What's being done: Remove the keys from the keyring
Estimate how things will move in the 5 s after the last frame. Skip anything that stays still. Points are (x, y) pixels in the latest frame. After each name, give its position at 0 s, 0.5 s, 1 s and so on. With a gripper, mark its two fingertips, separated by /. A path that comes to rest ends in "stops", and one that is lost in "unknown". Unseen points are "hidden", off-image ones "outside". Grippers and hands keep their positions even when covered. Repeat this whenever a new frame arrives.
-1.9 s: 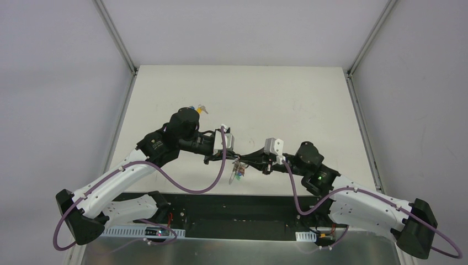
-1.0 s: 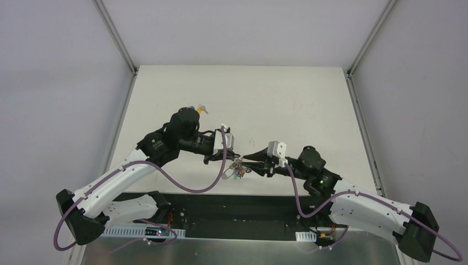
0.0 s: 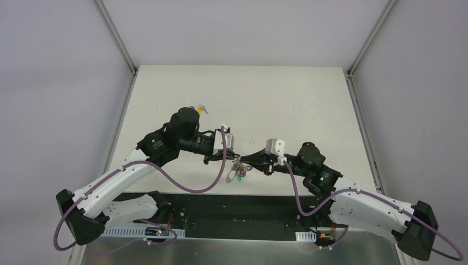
keyring with colourful keys: (237, 169) (236, 170) (238, 168) (238, 169) (238, 170) (238, 169) (239, 164) (242, 161) (241, 161) (236, 163) (239, 165)
robot's right gripper: (240, 159)/(240, 159) (241, 161)/(241, 161) (242, 161)/(243, 157) (240, 162)/(241, 156) (239, 160)/(240, 158) (239, 158)/(239, 158) (242, 152)/(242, 152) (249, 144)/(249, 144) (253, 141)/(253, 141) (247, 145)/(249, 142) (246, 153)/(249, 147)

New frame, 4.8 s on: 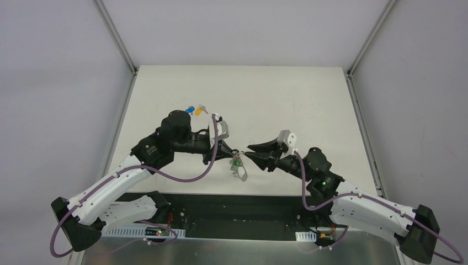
keyring with colourful keys: (238, 165) (240, 165) (239, 165) (238, 165) (238, 165) (244, 159) (243, 158) (242, 156) (242, 157) (241, 159) (240, 161)
robot's right gripper: (245, 152)/(248, 147) (245, 149)/(248, 143) (242, 157)/(244, 150) (239, 155)/(241, 150) (238, 152)/(238, 152) (248, 148)/(248, 148) (250, 144)/(250, 144) (250, 138)/(250, 138) (250, 136)/(250, 136) (249, 138)/(249, 138) (246, 142)/(246, 142)

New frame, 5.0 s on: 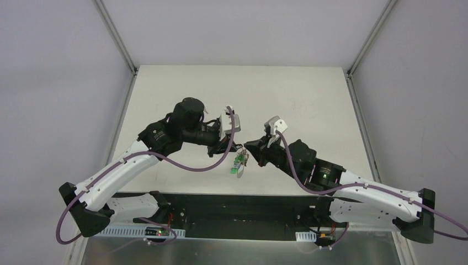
robot's right gripper: (246, 143)/(246, 143) (248, 145)/(248, 145) (250, 138)/(250, 138) (253, 148)/(256, 146) (253, 155)/(258, 149) (244, 159)/(249, 150) (243, 160)/(249, 150) (243, 161)/(248, 151) (239, 159)/(243, 150) (240, 157)/(242, 152) (243, 156)/(246, 151)

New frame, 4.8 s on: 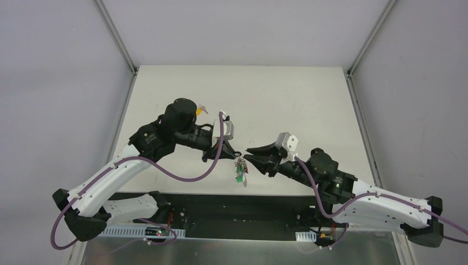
keyring with colourful keys: (241, 168) (240, 168) (237, 170) (240, 167) (241, 165) (244, 161) (244, 160) (245, 159) (244, 159) (240, 160) (236, 161)
robot's right gripper: (244, 155)/(246, 151) (241, 158)/(244, 152) (239, 159)/(242, 153) (241, 155)/(241, 155) (248, 150)/(248, 150) (248, 147)/(248, 147) (246, 144)/(246, 144) (249, 142)/(249, 142) (247, 142)/(247, 142) (243, 144)/(243, 144) (240, 146)/(240, 146)

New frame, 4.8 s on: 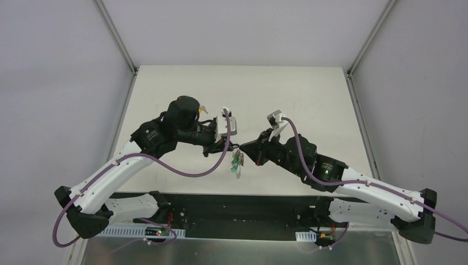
keyring with colourful keys: (237, 161) (236, 162) (234, 163) (233, 164) (234, 173) (233, 178) (232, 179) (232, 180) (232, 181) (230, 180) (224, 177)
robot's left gripper: (235, 149)/(235, 149) (235, 149)/(235, 149) (235, 148)/(235, 148) (235, 152)/(235, 152) (235, 160)/(235, 160) (233, 165)/(233, 165) (233, 167)/(233, 167) (233, 168)/(233, 168) (233, 168)/(233, 168) (232, 167)/(232, 167) (232, 159)/(232, 159)
robot's right gripper: (241, 145)/(241, 145) (238, 148)/(238, 148) (242, 151)/(248, 147) (252, 156)/(258, 148) (245, 153)/(250, 144) (243, 165)/(245, 154) (236, 173)/(236, 161) (234, 178)/(233, 168) (234, 175)/(234, 173) (236, 173)/(236, 173) (242, 160)/(242, 160)

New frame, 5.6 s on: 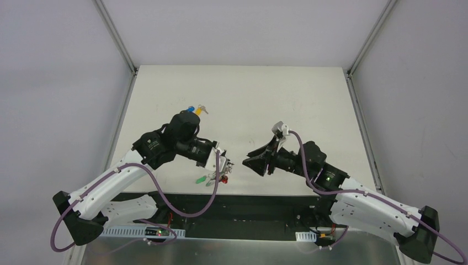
keyring with colourful keys: (217, 173) (233, 180) (238, 180) (233, 179) (228, 180) (229, 178) (240, 171) (245, 168) (231, 170) (226, 169) (224, 168)
robot's left gripper: (230, 163)/(230, 163) (229, 165)/(229, 165) (229, 167)/(229, 167) (230, 168)/(230, 168) (229, 168)/(229, 168) (228, 159)/(228, 159) (229, 151)/(229, 151) (230, 151)/(230, 151) (228, 156)/(228, 156) stops
robot's right gripper: (243, 161)/(247, 155) (241, 171)/(243, 162) (236, 171)/(237, 163) (230, 173)/(230, 166) (227, 175)/(227, 173) (230, 164)/(230, 163) (235, 153)/(236, 153) (241, 152)/(242, 151) (238, 158)/(243, 151) (235, 169)/(237, 159) (230, 171)/(232, 161)

